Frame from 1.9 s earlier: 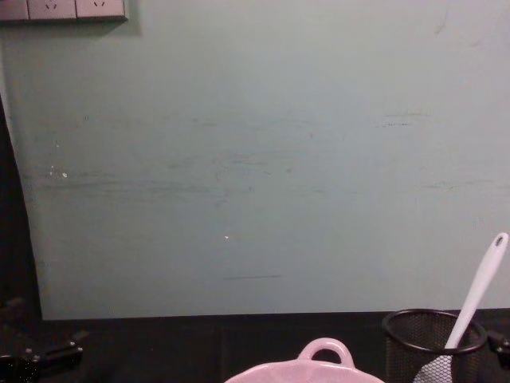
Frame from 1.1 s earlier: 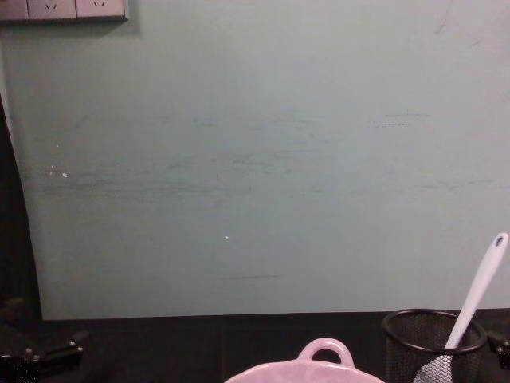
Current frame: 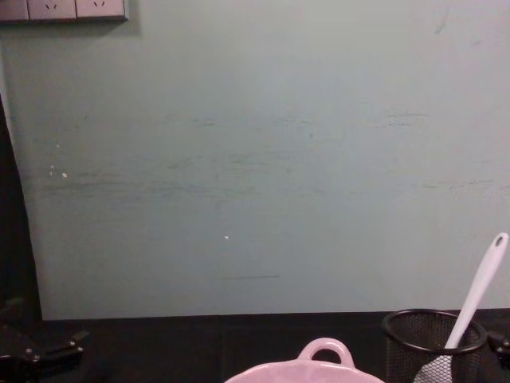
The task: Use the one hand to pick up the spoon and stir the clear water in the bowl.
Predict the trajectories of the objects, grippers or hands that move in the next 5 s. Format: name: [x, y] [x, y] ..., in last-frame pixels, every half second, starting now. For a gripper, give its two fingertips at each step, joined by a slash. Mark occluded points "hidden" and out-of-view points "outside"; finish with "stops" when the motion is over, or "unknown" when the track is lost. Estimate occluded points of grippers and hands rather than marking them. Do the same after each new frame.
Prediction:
white silicone spatula: [457, 335] [457, 335] [457, 335] [457, 335] [457, 335] [457, 335] [457, 335] [457, 335] [457, 335] [457, 334] [461, 304]
robot's right gripper: [493, 338]/outside [493, 338]/outside [493, 338]/outside [493, 338]/outside [495, 337]/outside outside [502, 265]/outside [468, 246]/[497, 282] [465, 241]/[483, 267] [471, 253]/[478, 261] [467, 224]/[472, 226]

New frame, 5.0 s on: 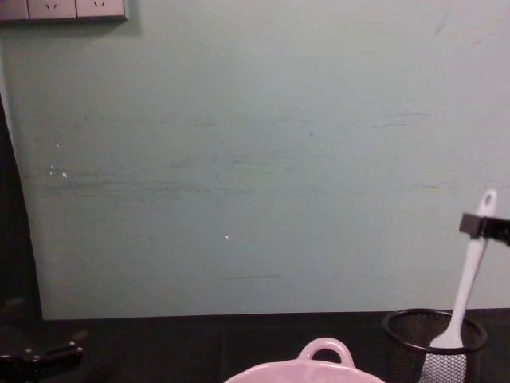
white silicone spatula: [461, 304] [451, 240] [447, 214] [433, 214] [363, 217] [310, 270] [301, 294] [293, 318] [311, 334] [289, 333] [261, 330]
robot's right gripper: [467, 224]/[472, 226] [441, 142]/[447, 142] [439, 131]/[445, 130] [439, 133]/[445, 132] [343, 126]/[349, 125] [294, 191]/[300, 188] [249, 238]/[255, 235] [261, 242]/[268, 239] [300, 247]/[307, 243] [250, 249]/[257, 245] [261, 238]/[268, 235]

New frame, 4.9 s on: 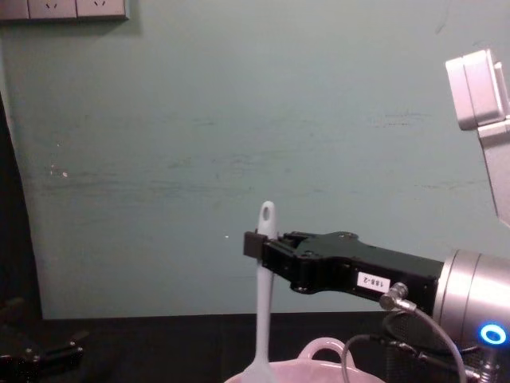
white silicone spatula: [262, 329] [257, 335] [253, 341] [252, 346] [271, 349] [290, 352] [274, 341] [299, 323] [326, 327] [284, 341] [275, 330]
robot's right gripper: [249, 241]/[256, 238] [311, 237]/[318, 234] [277, 253]/[285, 249] [229, 248]/[237, 243] [294, 239]/[301, 236] [315, 246]/[322, 242] [246, 249]/[254, 245] [281, 241]/[288, 238] [329, 238]/[337, 234] [264, 254]/[272, 250] [246, 246]/[254, 242]

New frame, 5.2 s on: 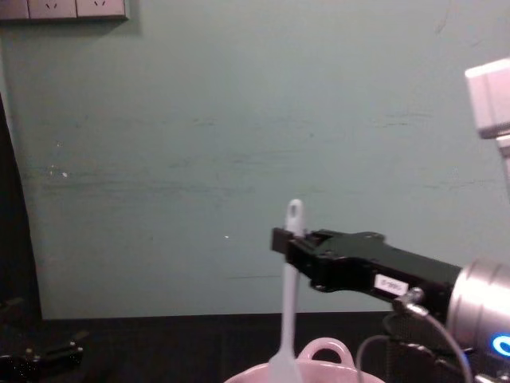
white silicone spatula: [288, 321] [329, 324] [286, 347] [263, 331] [320, 324] [322, 343] [268, 361] [268, 346] [320, 329] [315, 343] [259, 345]
robot's right gripper: [275, 237]/[283, 235] [329, 239]/[336, 236] [263, 255]/[271, 251] [243, 242]/[251, 239] [318, 238]/[325, 235] [322, 253]/[330, 249] [232, 271]/[241, 265] [248, 252]/[256, 249] [320, 238]/[327, 235] [299, 256]/[307, 252] [233, 257]/[242, 253]

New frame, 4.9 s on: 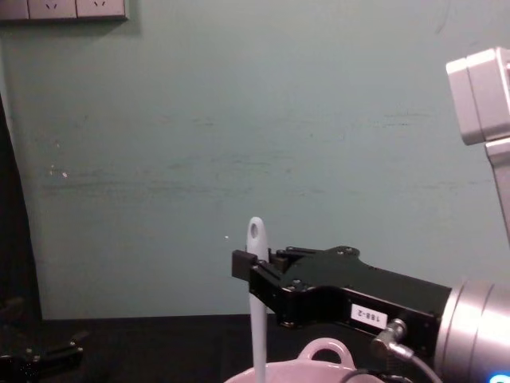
white silicone spatula: [259, 357] [261, 296] [355, 205] [431, 192] [435, 241] [439, 284] [445, 302] [450, 320] [454, 334] stops
robot's right gripper: [239, 261]/[248, 256] [246, 205]/[255, 202] [346, 113]/[353, 112] [431, 100]/[437, 102] [446, 148]/[451, 149] [433, 201]/[437, 202] [431, 230]/[436, 231] [435, 242]/[448, 246] [449, 268]/[479, 278] [488, 283]/outside outside

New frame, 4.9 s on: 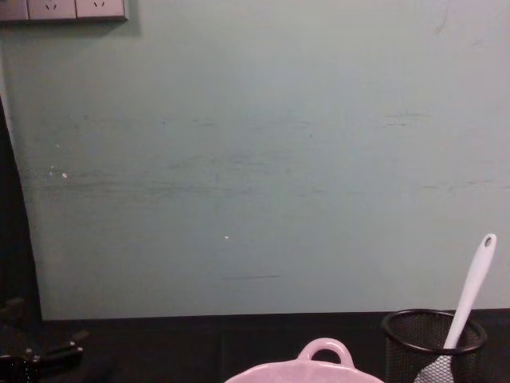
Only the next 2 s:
robot's right gripper: outside [507, 325]/outside stops

